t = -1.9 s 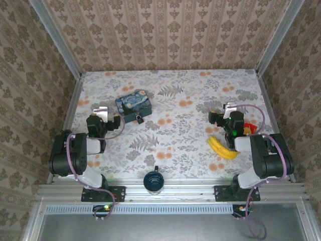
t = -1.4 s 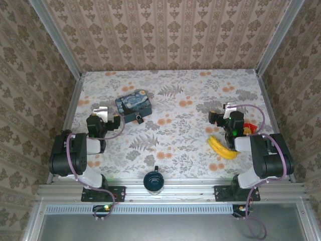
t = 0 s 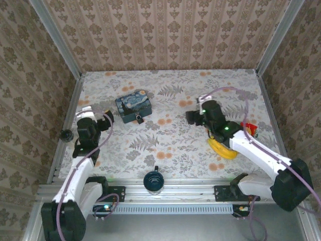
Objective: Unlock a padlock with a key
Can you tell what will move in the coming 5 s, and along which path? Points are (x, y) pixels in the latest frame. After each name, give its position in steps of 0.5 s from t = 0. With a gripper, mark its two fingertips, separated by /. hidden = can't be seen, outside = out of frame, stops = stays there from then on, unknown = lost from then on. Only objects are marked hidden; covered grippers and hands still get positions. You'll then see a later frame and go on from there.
robot's left gripper: (88, 117)/(106, 111) (95, 134)/(108, 124) (97, 135)/(110, 124) (97, 135)/(110, 125) (97, 135)/(109, 124) (97, 135)/(109, 124) (97, 135)/(110, 124) (101, 132)/(114, 122) (108, 129)/(122, 121) stops
robot's right gripper: (190, 111)/(206, 107) (151, 142)/(159, 137) (149, 148)/(153, 145) (148, 149)/(152, 146) (149, 149)/(153, 146) (149, 150)/(151, 148) (153, 145)/(153, 145) (167, 132)/(168, 132) (165, 132)/(165, 132) (172, 140)/(172, 140) (176, 141)/(176, 141)

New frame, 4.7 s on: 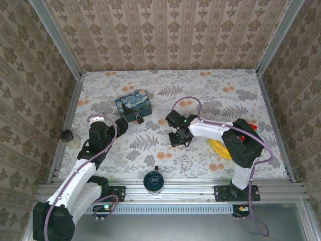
robot's left gripper: (108, 127)/(122, 119) (108, 127)/(122, 119) (121, 126)/(132, 121) (154, 129)/(164, 128) (161, 128)/(166, 128) (158, 131)/(166, 131) (162, 130)/(168, 130) (161, 125)/(161, 125) (156, 127)/(166, 131) (144, 124)/(159, 127) (130, 125)/(147, 125)
robot's right gripper: (175, 142)/(175, 142) (176, 140)/(176, 140) (177, 134)/(177, 134) (171, 125)/(171, 125) (169, 123)/(169, 123) (167, 121)/(168, 121) (166, 122)/(167, 122) (175, 124)/(175, 124) (174, 125)/(175, 125) (186, 134)/(186, 134) (173, 142)/(177, 141)

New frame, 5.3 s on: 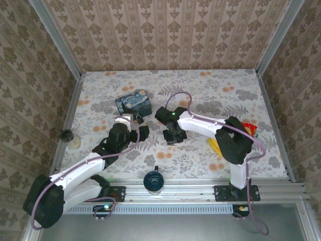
robot's left gripper: (129, 125)/(145, 125) (128, 126)/(145, 125) (126, 125)/(143, 125) (125, 125)/(142, 124) (124, 125)/(141, 124) (123, 126)/(140, 125) (124, 126)/(140, 125) (123, 126)/(140, 125) (122, 124)/(137, 120) (131, 115)/(145, 119) (137, 114)/(148, 123)
robot's right gripper: (171, 142)/(175, 141) (166, 145)/(173, 144) (164, 149)/(175, 148) (157, 137)/(166, 136) (165, 136)/(172, 135) (167, 137)/(172, 136) (166, 142)/(169, 142) (169, 143)/(169, 143) (168, 125)/(168, 125) (157, 107)/(157, 106) (155, 102)/(156, 102)

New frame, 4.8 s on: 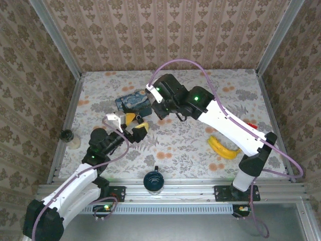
robot's left gripper: (134, 114)/(146, 122) (141, 115)/(148, 124) (141, 108)/(153, 118) (145, 101)/(156, 108) (150, 102)/(155, 105) (150, 105)/(150, 105) (149, 108)/(149, 108) (155, 114)/(155, 114) (156, 112)/(156, 112) stops
robot's right gripper: (156, 103)/(156, 103) (155, 103)/(155, 103) (154, 101)/(154, 101) (153, 102)/(153, 102) (152, 103)/(152, 103) (152, 103)/(152, 103) (150, 104)/(156, 101) (156, 110)/(160, 110) (150, 111)/(154, 112) (153, 111)/(156, 111) (161, 113)/(165, 114)

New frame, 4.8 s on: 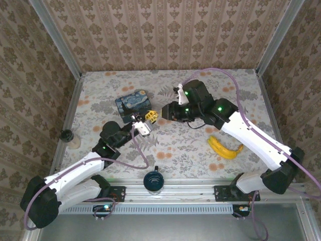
small silver key: (159, 115) (164, 111) (166, 114) hidden hidden hidden (163, 112) (164, 109) (161, 109) (163, 108) (164, 107)
robot's left gripper: (156, 112)/(156, 112) (160, 108)/(160, 108) (164, 109)/(164, 109) (164, 109)/(164, 109) (163, 107)/(163, 107) (162, 106)/(162, 107) (150, 106)/(162, 123) (132, 109)/(149, 125) (129, 108)/(141, 114) (140, 111)/(147, 118) (158, 110)/(163, 116)
robot's right gripper: (160, 113)/(165, 113) (163, 111)/(167, 112) (169, 109)/(173, 110) (164, 111)/(167, 112) (161, 111)/(163, 112) (162, 111)/(162, 111) (165, 107)/(165, 107) (169, 103)/(169, 103) (166, 104)/(166, 104) (165, 103)/(165, 103) (168, 102)/(168, 102)

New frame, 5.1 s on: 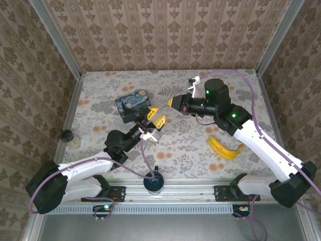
small silver key: (164, 106) (163, 107) (163, 106) (156, 104) (147, 102) (144, 113) (142, 122) (141, 125) stops
robot's left gripper: (157, 107)/(163, 114) (155, 105)/(161, 110) (157, 105)/(161, 109) (159, 107)/(159, 107) (148, 106)/(148, 106) (138, 117)/(138, 117) (140, 125)/(140, 125) stops
robot's right gripper: (168, 102)/(168, 102) (167, 102)/(167, 103) (166, 104)/(166, 104) (166, 103)/(166, 103) (167, 101)/(171, 101) (161, 108)/(165, 103) (144, 122)/(146, 115) (141, 125)/(142, 120) (145, 120)/(145, 120) (145, 123)/(145, 120) (142, 124)/(142, 120)

